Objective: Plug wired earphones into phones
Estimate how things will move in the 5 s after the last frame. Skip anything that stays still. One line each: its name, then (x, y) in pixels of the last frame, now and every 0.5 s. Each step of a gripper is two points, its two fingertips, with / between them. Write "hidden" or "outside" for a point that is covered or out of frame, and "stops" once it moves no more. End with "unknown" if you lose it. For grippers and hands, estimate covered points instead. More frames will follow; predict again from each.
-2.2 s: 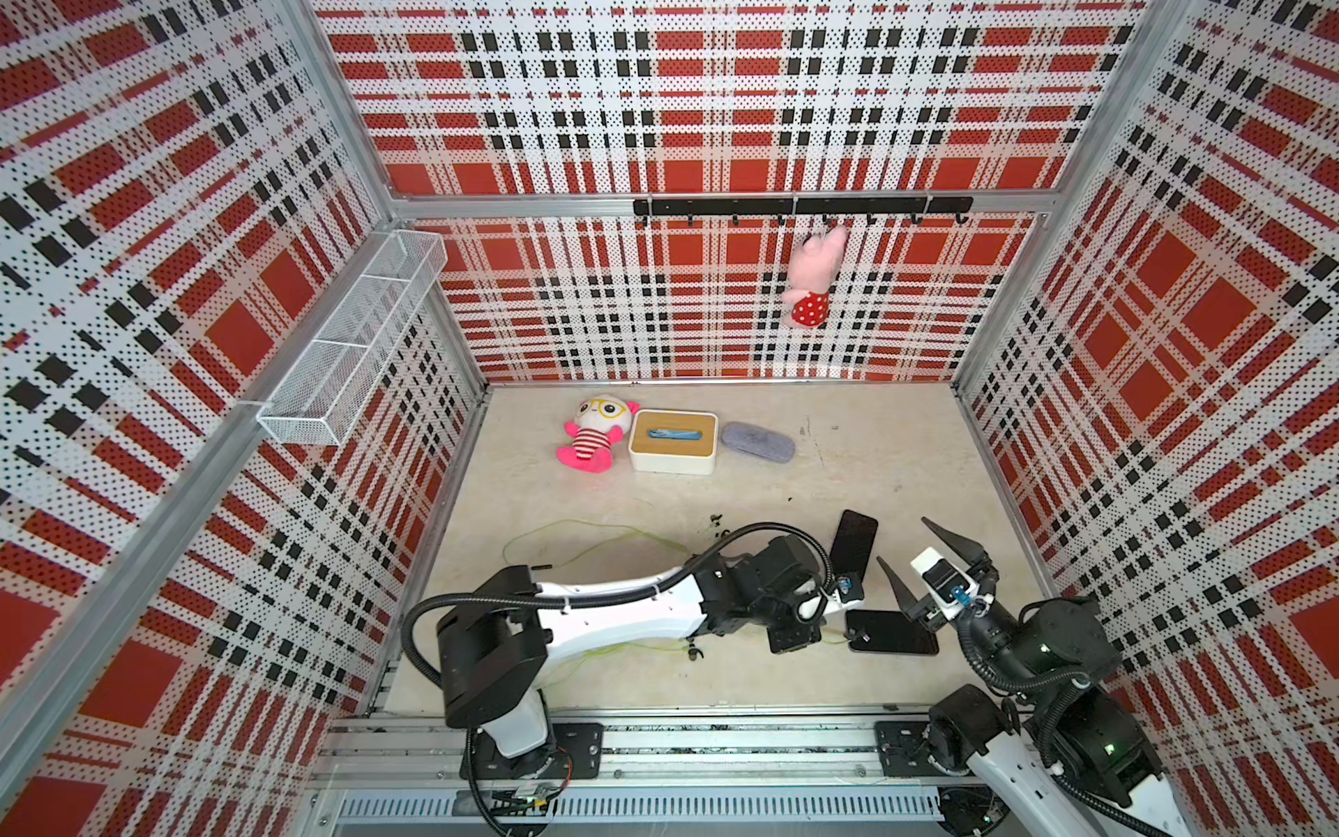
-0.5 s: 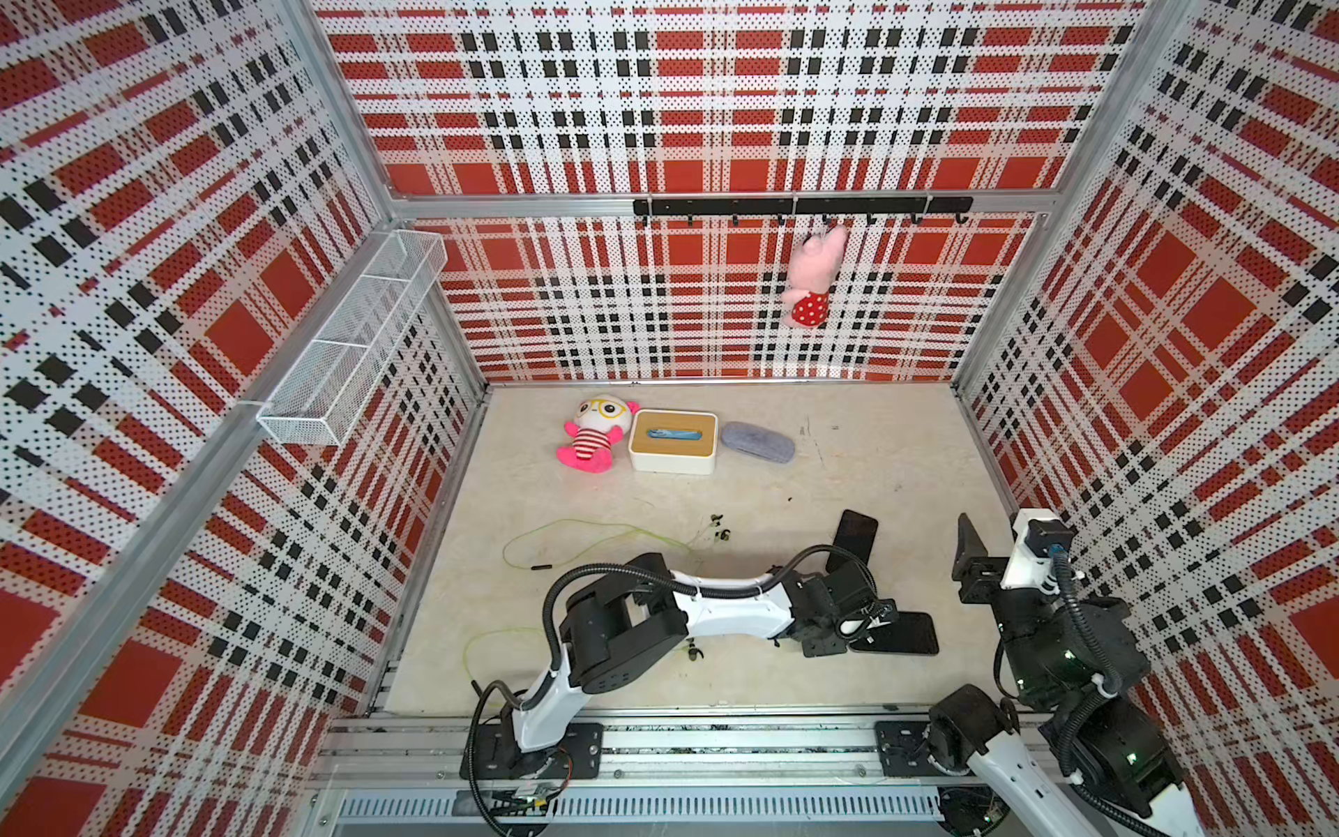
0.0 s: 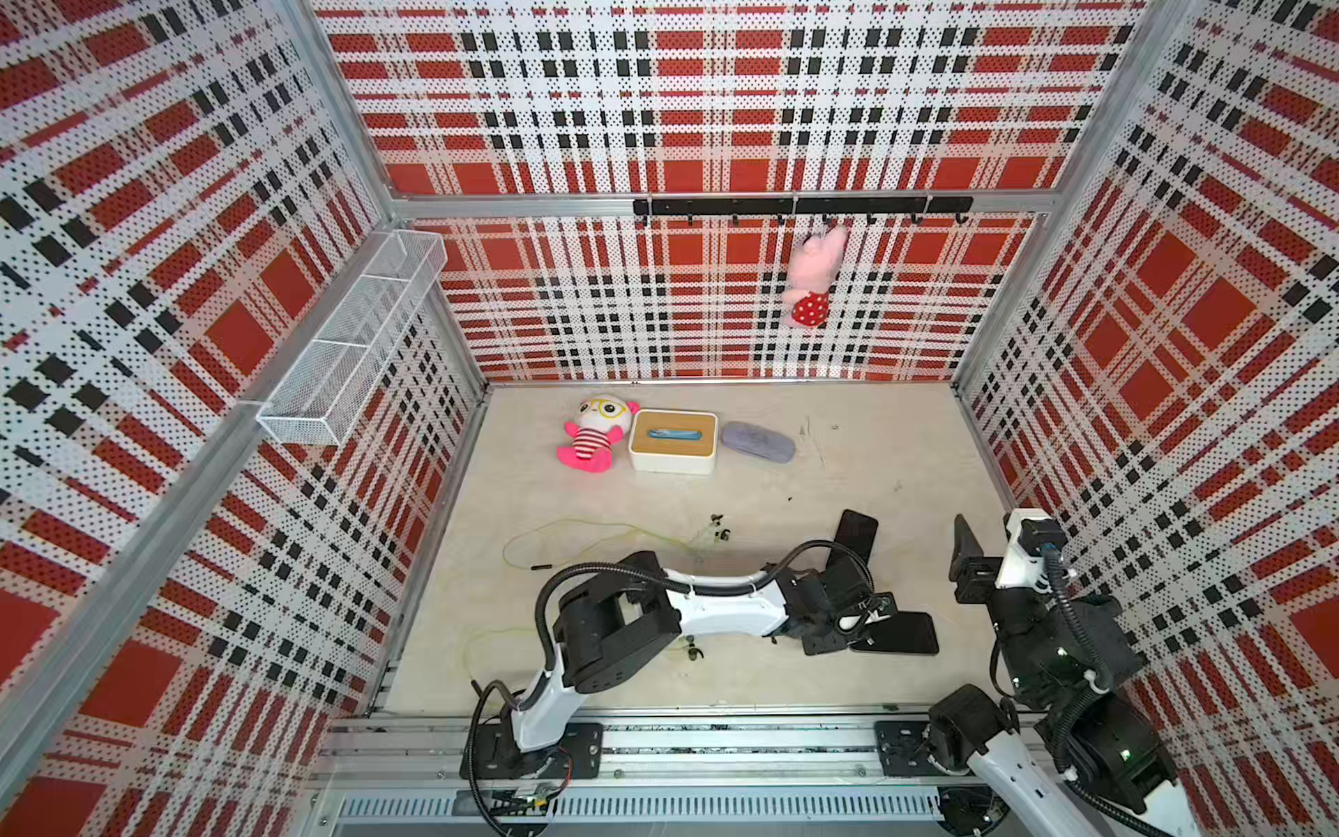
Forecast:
robot's left gripper: (832, 614)/(837, 636) (848, 618)/(853, 639) (841, 629)/(845, 645) (840, 632)/(843, 646) (843, 638)/(843, 640) (837, 573)/(837, 574) (820, 599)/(820, 601) (814, 597)/(814, 598) (812, 591)/(812, 598) stops
robot's right gripper: (959, 516)/(1005, 517) (956, 517)/(1002, 517) (952, 519)/(997, 518) (952, 519)/(996, 518) (951, 519)/(995, 517) (908, 544)/(952, 523) (823, 599)/(826, 573) (824, 601)/(824, 590) stops

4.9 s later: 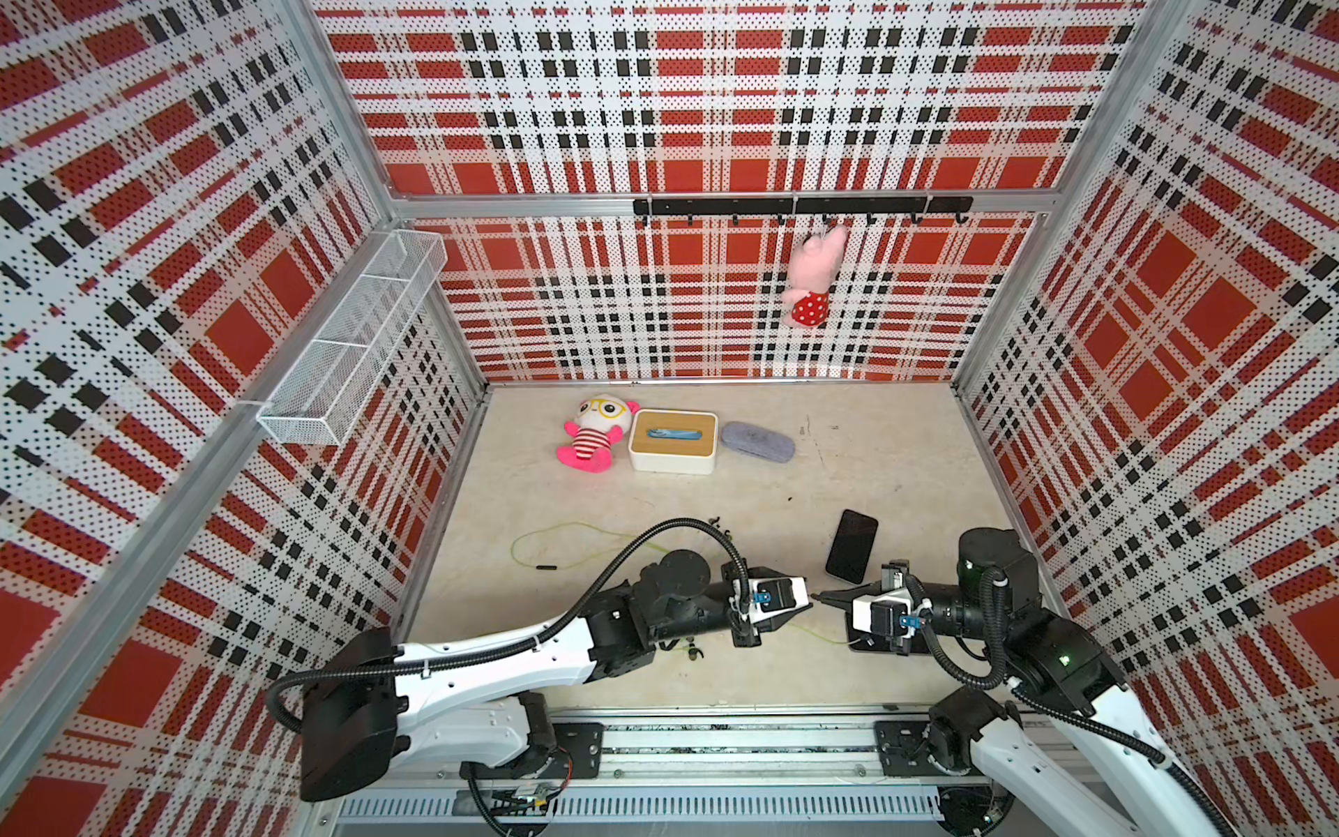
black smartphone: (854, 544) (854, 544) (854, 544) (854, 544) (853, 543) (847, 540) (841, 519) (841, 519) (843, 524) (850, 516) (854, 494)
robot's left gripper: (805, 582)/(810, 605) (815, 590)/(817, 602) (815, 591)/(816, 596) (746, 522)/(748, 524) (744, 527)/(746, 528) (743, 529)/(745, 531) (741, 529)/(743, 531) (744, 536)/(746, 538) (749, 546)/(751, 548) (762, 526)/(764, 528) (788, 497)/(790, 499)
robot's right gripper: (822, 598)/(822, 595) (820, 598)/(820, 595) (824, 607)/(824, 574) (847, 580)/(843, 541) (872, 588)/(861, 540) (832, 547)/(823, 503) (842, 539)/(835, 495) (848, 542)/(844, 503) (848, 536)/(845, 505) (849, 543)/(850, 506) (842, 511)/(855, 471)

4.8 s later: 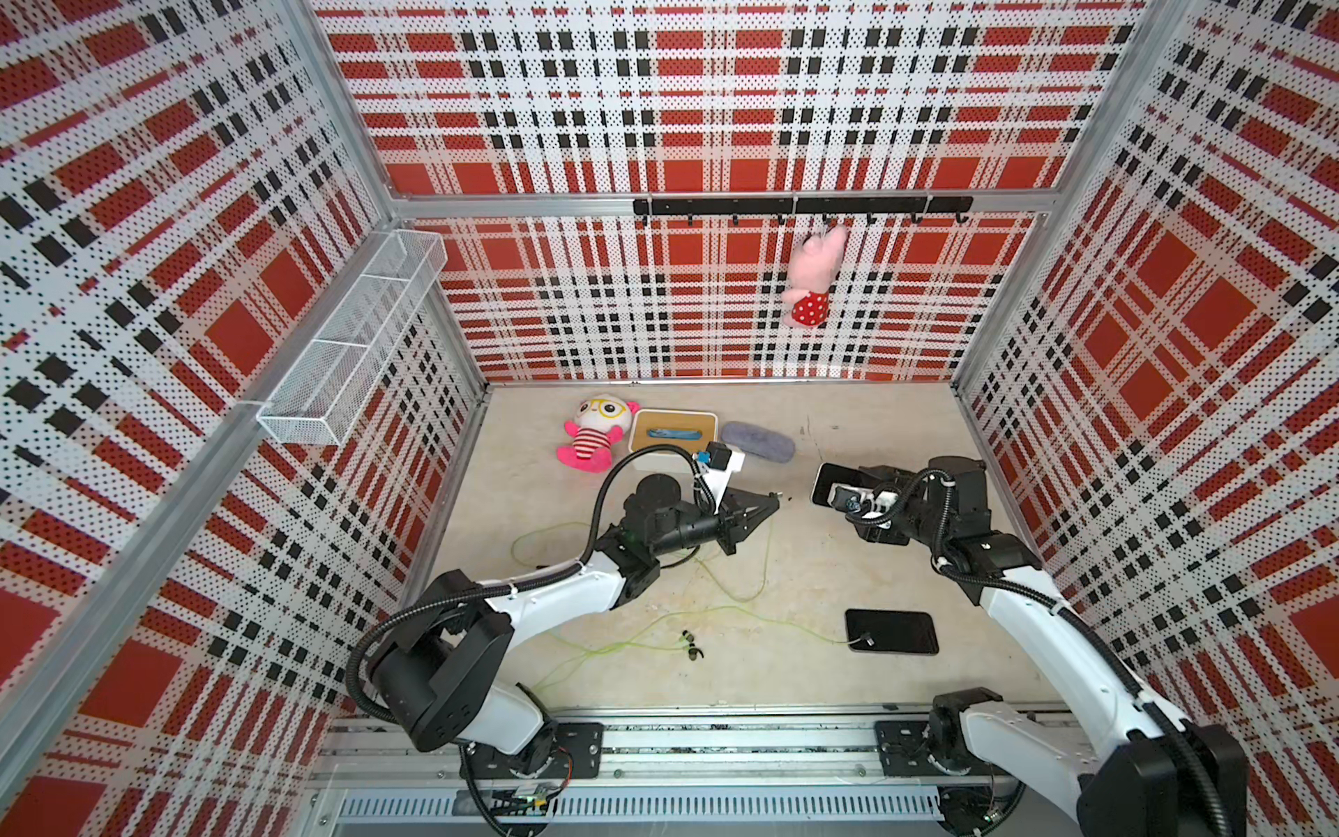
black smartphone: (858, 492) (849, 498) (849, 495) (851, 494) (853, 494) (856, 494) (864, 508) (873, 522) (877, 532) stops
robot's left gripper: (776, 503)/(778, 505) (793, 492)/(796, 494) (798, 496)/(800, 498) (796, 498)/(799, 500) (800, 501)/(802, 503) (804, 506)/(807, 508) (795, 496)/(811, 512) (724, 466)/(760, 489) (743, 514)/(775, 545) (783, 561)/(805, 607) (833, 611)/(836, 649)
robot's right gripper: (849, 510)/(861, 470) (844, 512)/(855, 474) (842, 506)/(855, 468) (842, 507)/(854, 469) (847, 509)/(857, 470) (853, 508)/(859, 471) (850, 515)/(852, 478) (870, 529)/(873, 491) (882, 545)/(886, 512) (872, 524)/(890, 481) (932, 434)/(998, 437)

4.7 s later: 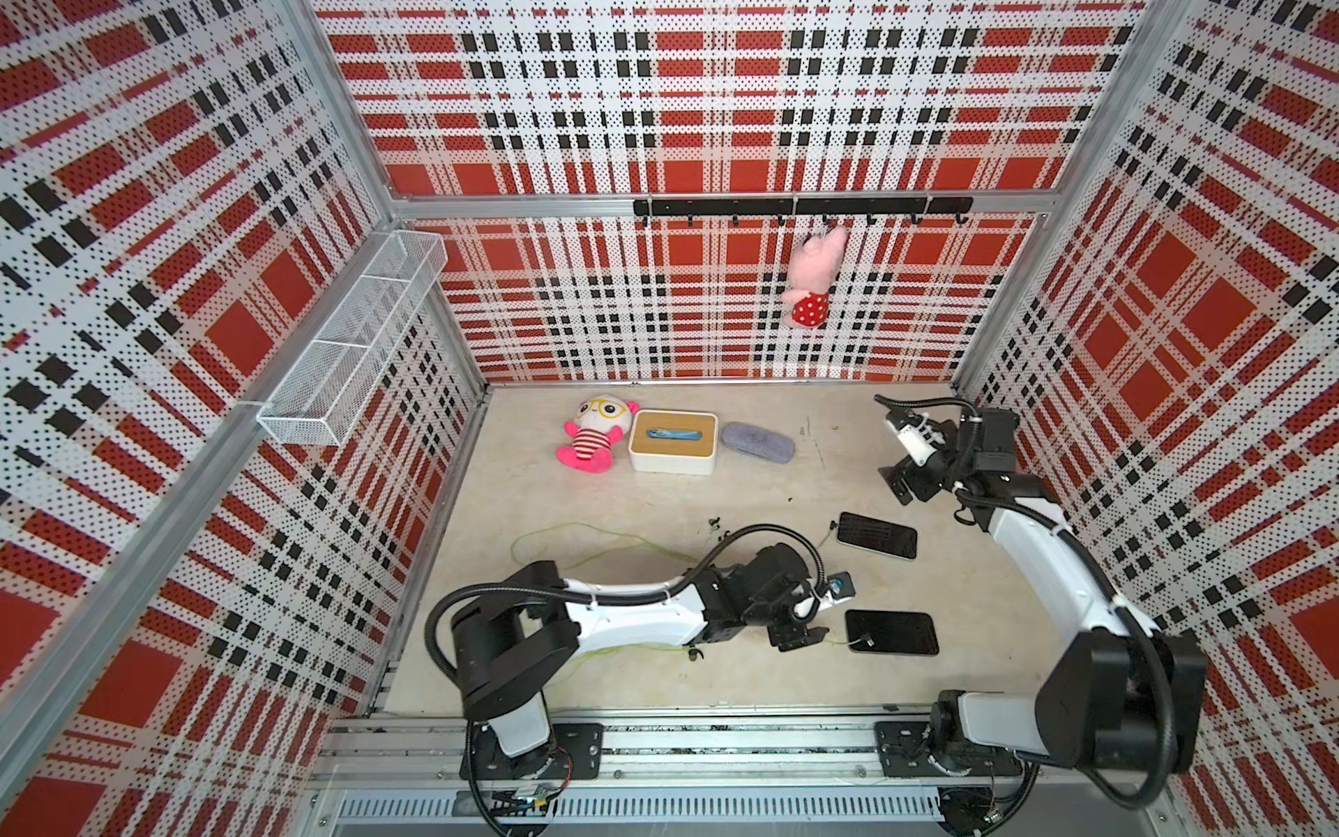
robot's left gripper: (813, 585)/(824, 629) (841, 618)/(841, 655) (848, 625)/(848, 653) (843, 628)/(846, 650) (843, 642)/(843, 642) (805, 563)/(806, 564) (789, 528)/(789, 529) (784, 523)/(785, 524) (783, 521)/(783, 522) (781, 521)/(783, 523) (768, 517)/(780, 537)
robot's right gripper: (883, 469)/(925, 435) (940, 463)/(1003, 479) (945, 493)/(994, 515) (940, 502)/(984, 524) (935, 501)/(978, 522) (900, 502)/(931, 516) (794, 510)/(802, 512) (791, 501)/(795, 502) (790, 498)/(792, 499) (790, 498)/(791, 498) (798, 515)/(798, 513)

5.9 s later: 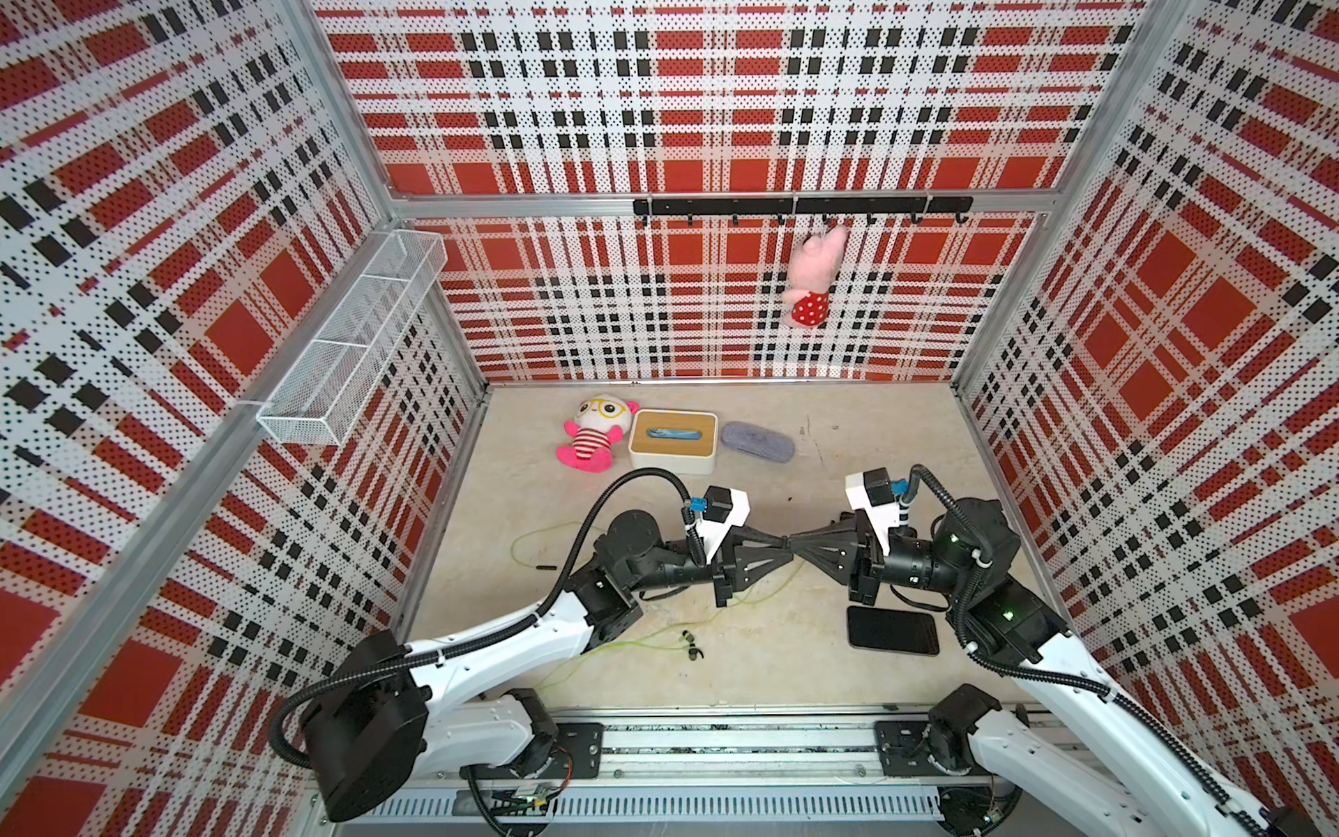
black smartphone: (893, 630) (893, 630) (893, 630) (893, 630) (893, 630) (892, 625) (881, 594) (872, 569) stops
robot's left gripper: (789, 544)/(792, 555) (785, 544)/(785, 545) (755, 538)/(756, 539) (763, 562)/(763, 563) (771, 578)/(771, 579) (767, 580)/(768, 580) (774, 585)/(775, 585) (818, 568)/(819, 569) stops
robot's right gripper: (791, 545)/(791, 542) (789, 558)/(800, 521) (851, 644)/(858, 582) (889, 664)/(885, 605) (899, 657)/(894, 604) (896, 644)/(891, 604) (864, 606)/(873, 566) (860, 580)/(877, 542) stops

